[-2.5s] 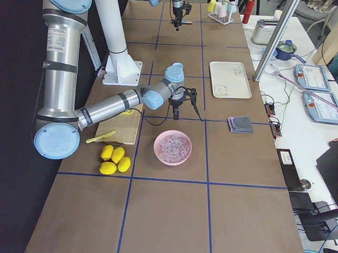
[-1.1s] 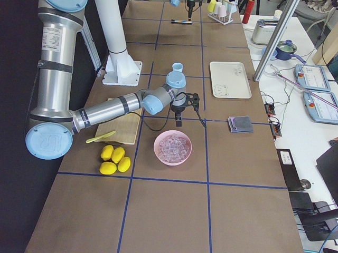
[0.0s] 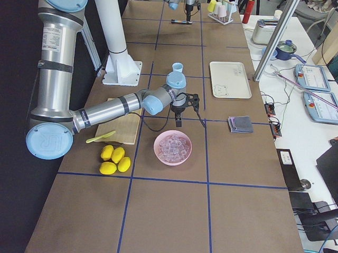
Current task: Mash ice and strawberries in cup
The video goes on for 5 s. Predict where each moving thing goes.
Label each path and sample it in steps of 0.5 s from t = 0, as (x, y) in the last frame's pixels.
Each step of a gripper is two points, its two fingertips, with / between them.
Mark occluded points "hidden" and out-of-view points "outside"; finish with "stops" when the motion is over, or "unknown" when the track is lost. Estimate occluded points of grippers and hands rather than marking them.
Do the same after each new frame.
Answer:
metal muddler with black tip: (182, 22) (184, 22) (185, 22) (186, 25) (186, 32) (186, 40) (186, 46) (183, 52) (181, 57) (180, 61) (182, 58)
robot's left gripper: (187, 20)/(187, 24) (187, 23)/(187, 25) (189, 23)/(189, 25) (195, 23)/(194, 24) (196, 30)/(194, 31) (196, 37)/(193, 38) (190, 44)/(188, 45) (187, 49)/(185, 51) (187, 53)/(185, 55) stops

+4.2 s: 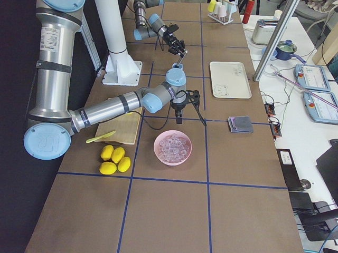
metal muddler with black tip: (180, 60) (180, 61) (185, 53) (192, 44) (197, 33) (196, 21) (191, 21) (187, 22) (182, 23) stops
robot's left gripper: (187, 55)/(184, 57) (186, 56)/(183, 58) (186, 49)/(183, 51) (197, 40)/(195, 42) (203, 29)/(201, 32) (203, 20)/(202, 22) (193, 16)/(192, 18) (187, 20)/(187, 22) (187, 22)/(187, 24) (189, 22)/(188, 25) (193, 6)/(192, 12)
robot's right gripper: (179, 108)/(180, 122) (179, 108)/(180, 122) (179, 109)/(180, 123) (179, 109)/(180, 123) (180, 110)/(180, 124) (180, 111)/(180, 125) (180, 116)/(179, 130) (181, 129)/(180, 145) (181, 134)/(180, 151) (182, 134)/(181, 150) (181, 137)/(180, 153)

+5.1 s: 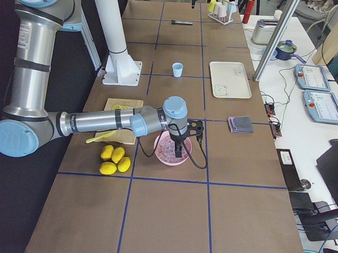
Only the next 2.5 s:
robot's left gripper: (194, 2)/(193, 8) outside outside outside outside outside
robot's right gripper: (180, 138)/(180, 155) (175, 149)/(175, 167) (174, 148)/(175, 166) (177, 146)/(177, 164) stops

